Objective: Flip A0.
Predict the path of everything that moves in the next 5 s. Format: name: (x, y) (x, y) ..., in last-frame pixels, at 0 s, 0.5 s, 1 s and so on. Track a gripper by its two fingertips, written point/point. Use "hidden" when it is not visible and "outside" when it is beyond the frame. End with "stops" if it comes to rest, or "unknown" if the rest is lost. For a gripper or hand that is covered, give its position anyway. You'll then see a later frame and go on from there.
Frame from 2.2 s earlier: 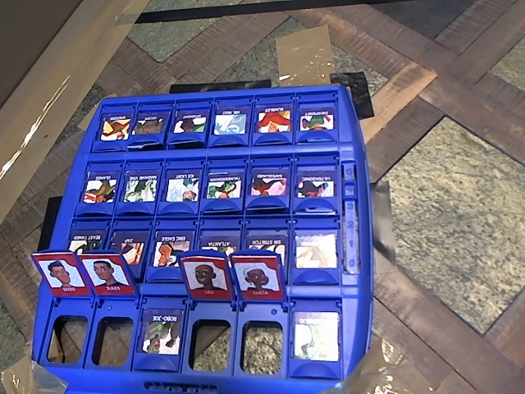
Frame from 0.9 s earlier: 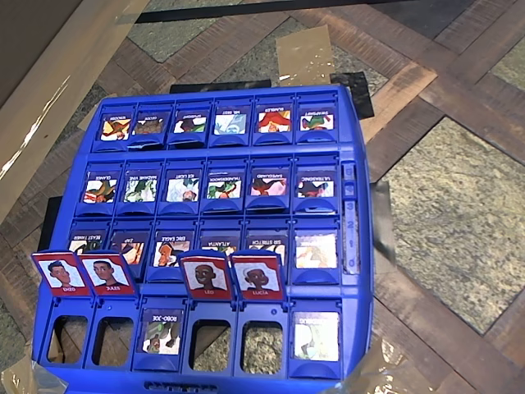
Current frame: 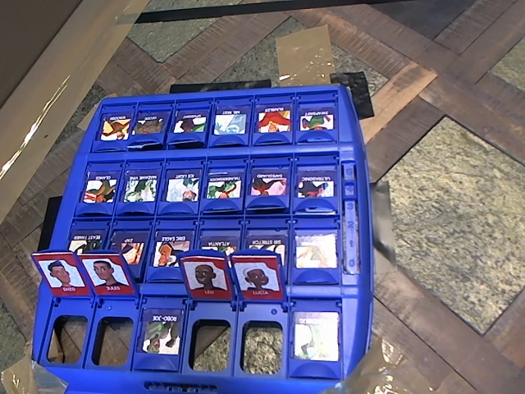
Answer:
Enzo character flap: (61, 275) (61, 275) (61, 275) (61, 275) (61, 275) (61, 275) (61, 275) (60, 277) (60, 286) (63, 325) (64, 332)
red robot gripper: outside outside outside outside outside outside (59, 173)/(55, 164) (68, 206)/(64, 197) (73, 248)/(68, 238) (53, 288)/(49, 278) (30, 236)/(26, 227)

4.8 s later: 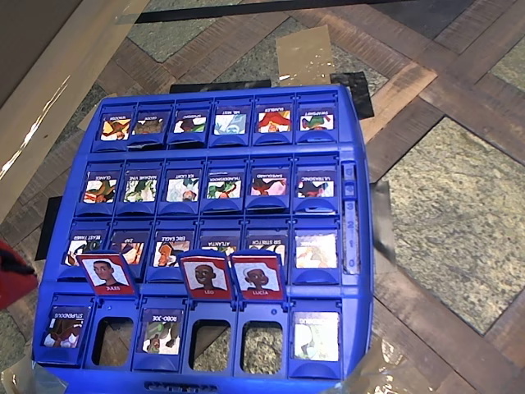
red robot gripper: (37, 280)/(34, 270) (20, 170)/(16, 162) outside outside outside outside outside outside outside outside outside

